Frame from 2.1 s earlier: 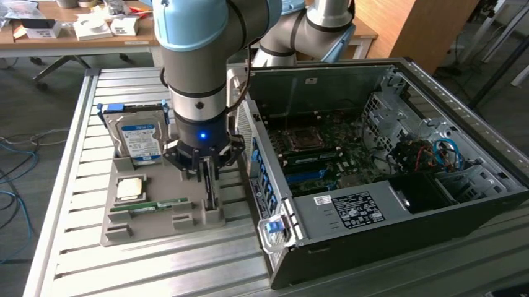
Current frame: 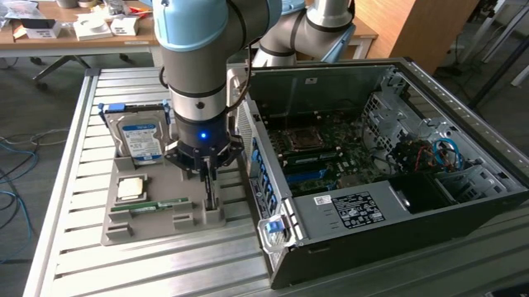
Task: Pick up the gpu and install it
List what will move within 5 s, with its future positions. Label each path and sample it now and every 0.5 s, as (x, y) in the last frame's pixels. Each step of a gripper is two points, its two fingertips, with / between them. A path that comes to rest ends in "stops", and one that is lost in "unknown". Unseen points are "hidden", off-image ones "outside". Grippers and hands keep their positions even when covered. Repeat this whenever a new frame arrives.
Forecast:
black graphics card: (209, 181) (209, 180) (209, 178) (209, 175) (208, 171) (208, 167) (207, 162) (207, 158) (206, 153) (206, 149) (206, 145)
black two-finger gripper: (203, 182)/(214, 181) (203, 181)/(214, 179) (202, 178)/(214, 177) (202, 175)/(214, 173) (202, 171)/(213, 170) (201, 167)/(213, 166) (201, 163)/(213, 162) (200, 159)/(213, 157) (200, 154)/(212, 152) (199, 149)/(212, 148) (199, 145)/(212, 144)

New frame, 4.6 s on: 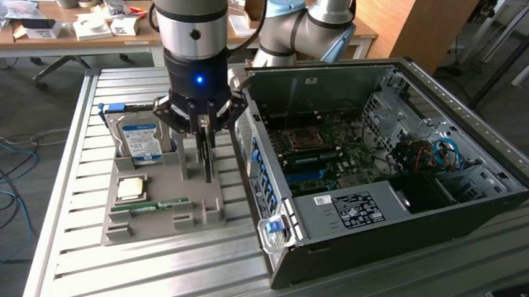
black graphics card: (206, 148) (206, 145) (205, 141) (205, 137) (205, 130) (204, 124) (204, 118) (204, 113) (204, 107) (203, 103) (203, 101)
black two-finger gripper: (199, 148)/(212, 147) (199, 145)/(212, 143) (199, 141)/(212, 139) (198, 136)/(212, 135) (198, 130)/(211, 128) (197, 123)/(211, 121) (197, 117)/(211, 115) (196, 111)/(210, 109) (196, 106)/(210, 104) (196, 101)/(210, 100) (195, 99)/(210, 97)

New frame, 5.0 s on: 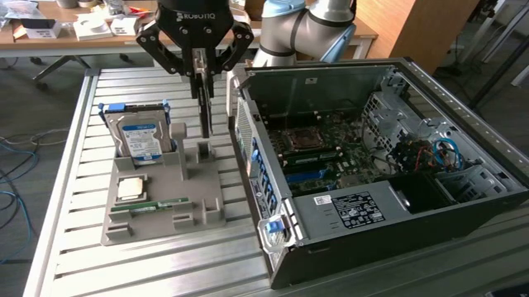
black graphics card: (203, 101) (203, 101) (206, 100) (212, 100) (218, 99) (226, 99) (237, 98) (247, 98) (256, 97) (263, 97) (271, 97)
black two-finger gripper: (195, 99)/(210, 97) (196, 99)/(210, 97) (198, 99)/(213, 97) (204, 98)/(219, 97) (210, 98)/(225, 96) (218, 96)/(233, 95) (228, 96)/(243, 94) (238, 95)/(253, 94) (247, 95)/(262, 93) (254, 94)/(268, 93) (262, 94)/(276, 92)

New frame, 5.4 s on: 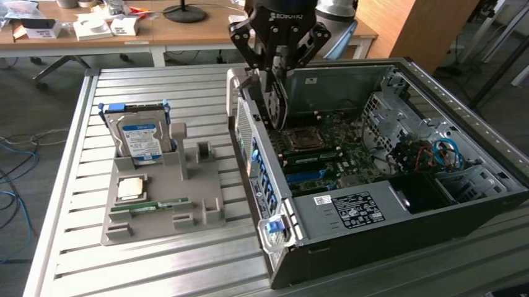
black graphics card: (277, 97) (285, 96) (292, 95) (298, 95) (305, 94) (312, 94) (319, 94) (325, 93) (331, 93) (337, 92) (344, 92)
black two-finger gripper: (268, 93)/(282, 92) (275, 92)/(289, 91) (282, 92)/(296, 90) (290, 91)/(304, 90) (297, 91)/(311, 89) (304, 90)/(318, 89) (310, 90)/(324, 88) (317, 89)/(330, 87) (323, 89)/(336, 87) (330, 88)/(343, 87) (337, 88)/(349, 86)

